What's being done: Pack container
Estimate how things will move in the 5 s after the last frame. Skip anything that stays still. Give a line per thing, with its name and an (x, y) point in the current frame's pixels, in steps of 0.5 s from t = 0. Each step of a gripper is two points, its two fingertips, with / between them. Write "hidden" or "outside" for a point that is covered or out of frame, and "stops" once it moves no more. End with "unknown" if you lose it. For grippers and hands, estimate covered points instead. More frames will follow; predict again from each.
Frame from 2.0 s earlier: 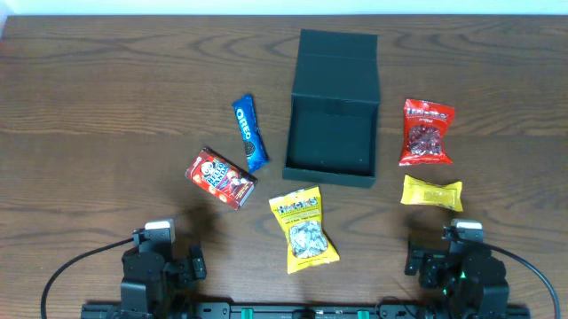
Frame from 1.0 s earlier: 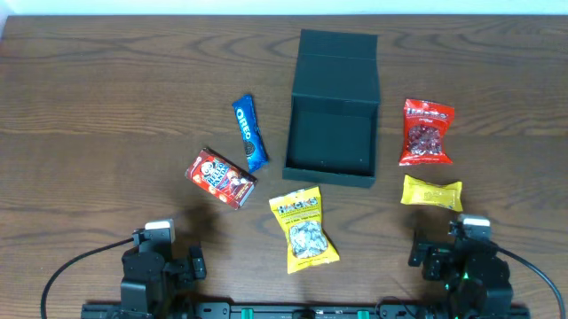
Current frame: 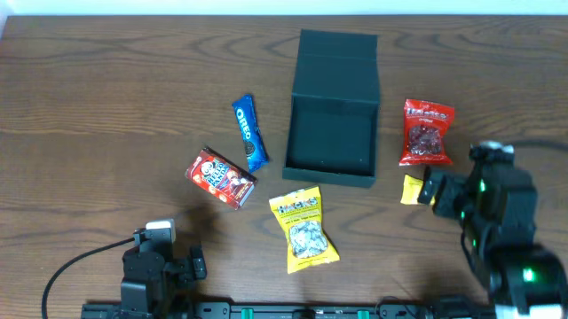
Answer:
red candy bag: (426, 133) (426, 133) (426, 133) (425, 133) (423, 132) (422, 131) (422, 129) (422, 128) (395, 121) (362, 113) (348, 120)
robot's right gripper: (428, 168)/(478, 178) (436, 146)/(484, 162) (423, 130)/(464, 141) (402, 132)/(441, 139) (406, 136)/(430, 139) (409, 137)/(428, 140) (413, 137)/(424, 138) (414, 136)/(423, 137) (419, 125)/(427, 126) (353, 120)/(362, 121) (341, 128)/(349, 129)

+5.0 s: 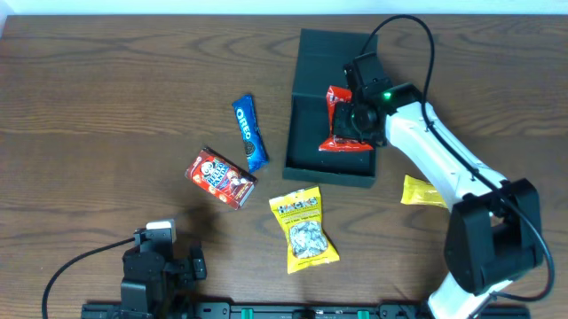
red candy bag: (348, 120) (351, 125) (351, 136) stops
robot's right gripper: (341, 128)/(349, 129) (345, 133)/(353, 134) (333, 131)/(373, 134) (334, 114)/(378, 116) (347, 144)/(398, 136) (290, 215)/(332, 207) (287, 237)/(328, 233) (289, 240)/(329, 236) (292, 240)/(328, 236) (302, 241)/(323, 237) (306, 240)/(318, 238)

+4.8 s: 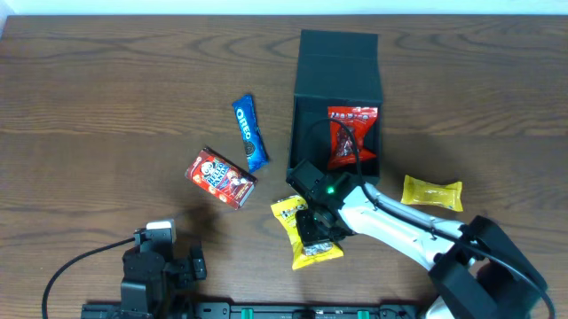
yellow Hacks candy bag: (307, 230) (306, 229) (304, 222) (309, 200) (334, 139) (327, 135) (319, 135) (317, 140) stops
robot's right gripper: (305, 241)/(320, 238) (307, 240)/(316, 238) (307, 239)/(314, 238) (302, 218)/(307, 217) (340, 139)/(345, 140) (328, 145)/(332, 146) (317, 145)/(322, 146) (300, 144)/(337, 151) (309, 126)/(356, 121) (384, 174)/(441, 160) (411, 212)/(463, 202)

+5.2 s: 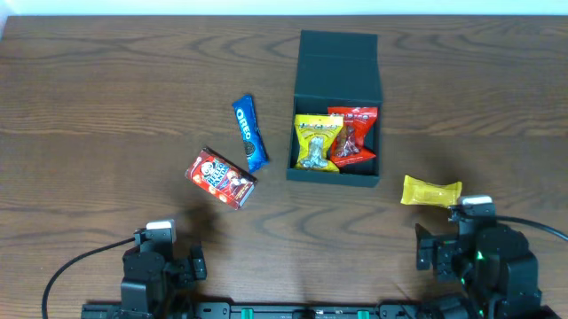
robot's left gripper: (153, 243)/(197, 240) (153, 243)/(197, 240) (153, 243)/(197, 240) (153, 242)/(197, 240) (153, 243)/(197, 240) (153, 238)/(198, 235) (158, 193)/(205, 192) (217, 168)/(258, 166) (219, 178)/(259, 170) (221, 142)/(259, 126) (223, 139)/(260, 131)
robot's right gripper: (418, 226)/(471, 221) (420, 224)/(474, 222) (415, 232)/(463, 233) (405, 241)/(451, 239) stops

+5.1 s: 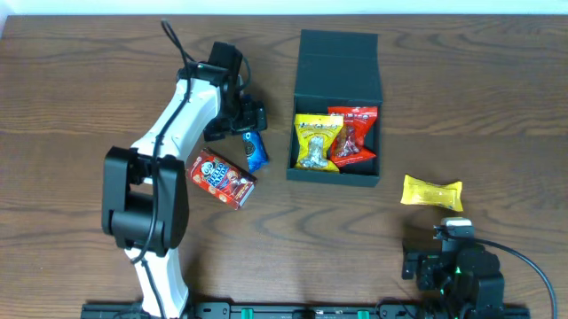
blue Oreo pack: (250, 133) (250, 133) (250, 133) (250, 133) (250, 133) (250, 133) (250, 133) (250, 133) (249, 128) (268, 126) (300, 129)
robot's left gripper: (225, 135)/(262, 128) (233, 137)/(269, 132) (238, 136)/(274, 129) (239, 138)/(269, 132) (242, 137)/(265, 132) (245, 137)/(261, 134) (246, 137)/(258, 135) (248, 137)/(257, 135) (247, 134)/(254, 133) (281, 110)/(288, 111) (303, 125)/(310, 126)

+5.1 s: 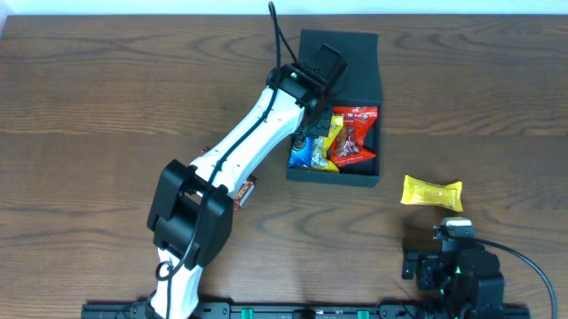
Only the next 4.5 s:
robot's left gripper: (304, 126)/(310, 128) (305, 131)/(312, 132) (288, 129)/(320, 132) (258, 108)/(303, 112) (212, 165)/(250, 143) (217, 190)/(241, 158) (206, 192)/(231, 162) (207, 189)/(234, 162) (207, 188)/(235, 162) (211, 187)/(233, 166)

